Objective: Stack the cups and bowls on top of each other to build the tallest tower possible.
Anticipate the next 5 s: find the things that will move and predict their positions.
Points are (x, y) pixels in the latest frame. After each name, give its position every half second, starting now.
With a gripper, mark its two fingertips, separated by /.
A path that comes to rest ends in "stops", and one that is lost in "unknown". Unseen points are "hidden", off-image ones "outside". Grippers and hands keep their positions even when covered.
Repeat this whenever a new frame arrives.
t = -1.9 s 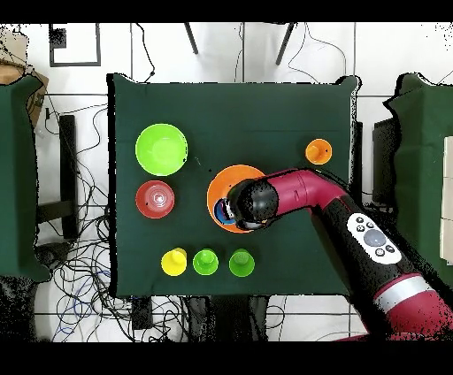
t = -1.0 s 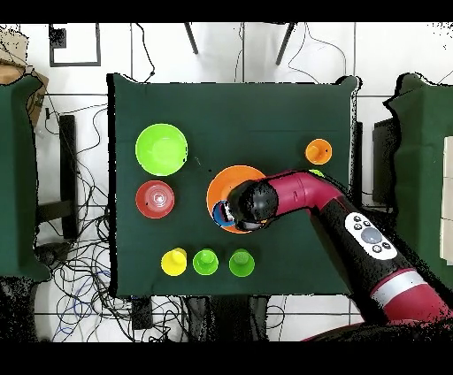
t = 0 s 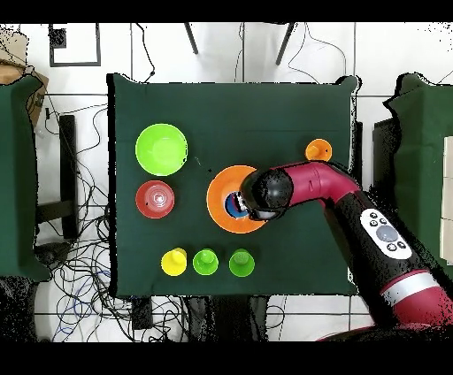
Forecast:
blue cup: (238, 204) (235, 201) (232, 198) (232, 199) (230, 202) (229, 204) (231, 202) (231, 197) (236, 190) (240, 183) (245, 183)
gripper: (249, 198)/(249, 198) (245, 195)/(245, 195) (243, 195)/(243, 195) (241, 197)/(241, 197) (238, 200)/(238, 200) (238, 201)/(238, 201) (239, 199)/(239, 199) (241, 192)/(241, 192) (246, 186)/(246, 186) (253, 178)/(253, 178) (259, 178)/(259, 178)

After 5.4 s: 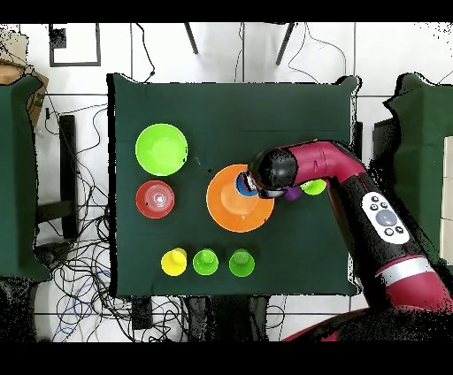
blue cup: (248, 183) (246, 184) (248, 185) (250, 185) (250, 186) (251, 190) (253, 199) (256, 204) stops
gripper: (258, 180)/(258, 180) (256, 181)/(256, 181) (260, 182)/(260, 182) (261, 182)/(261, 182) (260, 182)/(260, 182) (260, 187)/(260, 187) (264, 197)/(264, 197) (266, 201)/(266, 201) stops

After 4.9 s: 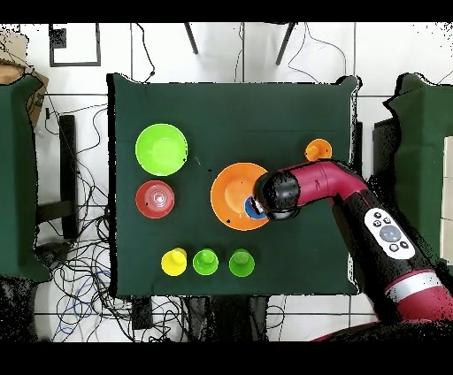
blue cup: (257, 206) (250, 207) (246, 206) (252, 207) (256, 207) (254, 208) (247, 208) (238, 206) (236, 204) (243, 204) (248, 204)
gripper: (267, 202)/(267, 202) (261, 201)/(261, 201) (258, 201)/(258, 201) (263, 202)/(263, 202) (267, 202)/(267, 202) (265, 203)/(265, 203) (259, 203)/(259, 203) (249, 201)/(249, 201) (246, 200)/(246, 200) (255, 200)/(255, 200) (259, 199)/(259, 199)

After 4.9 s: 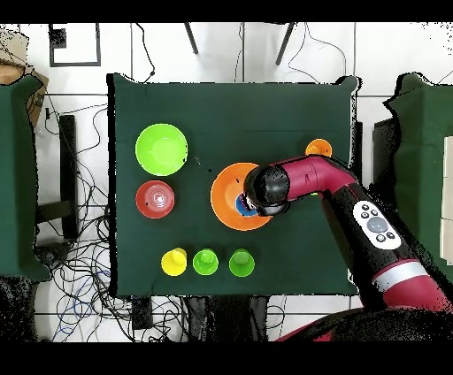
gripper: (259, 200)/(259, 200) (258, 199)/(258, 199) (258, 199)/(258, 199) (258, 199)/(258, 199) (258, 199)/(258, 199) (258, 199)/(258, 199) (258, 199)/(258, 199) (252, 202)/(263, 197) (252, 202)/(264, 197) (254, 200)/(266, 195) (259, 192)/(271, 187)

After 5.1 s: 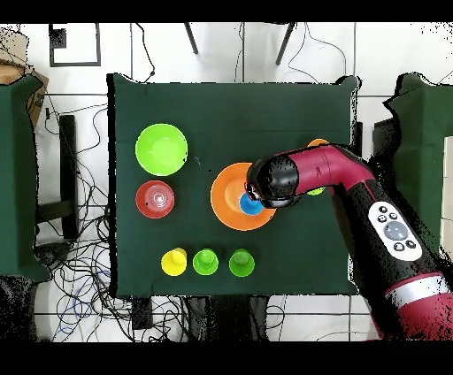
gripper: (260, 190)/(272, 185) (266, 183)/(279, 178) (263, 179)/(277, 174) (248, 174)/(260, 168) (239, 181)/(251, 176) (234, 176)/(246, 171) (232, 167)/(245, 161) (224, 154)/(238, 149) (221, 147)/(235, 142) stops

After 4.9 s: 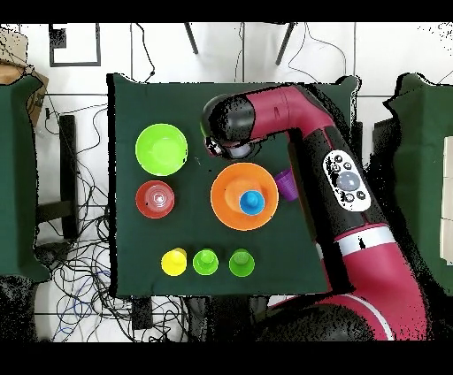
gripper: (224, 148)/(237, 142) (216, 149)/(229, 143) (199, 151)/(212, 145) (190, 151)/(203, 145) (190, 142)/(204, 138) (195, 138)/(209, 138) (204, 142)/(218, 142) (204, 145)/(218, 145) (198, 148)/(212, 148) (187, 154)/(201, 156) (183, 159)/(197, 160)

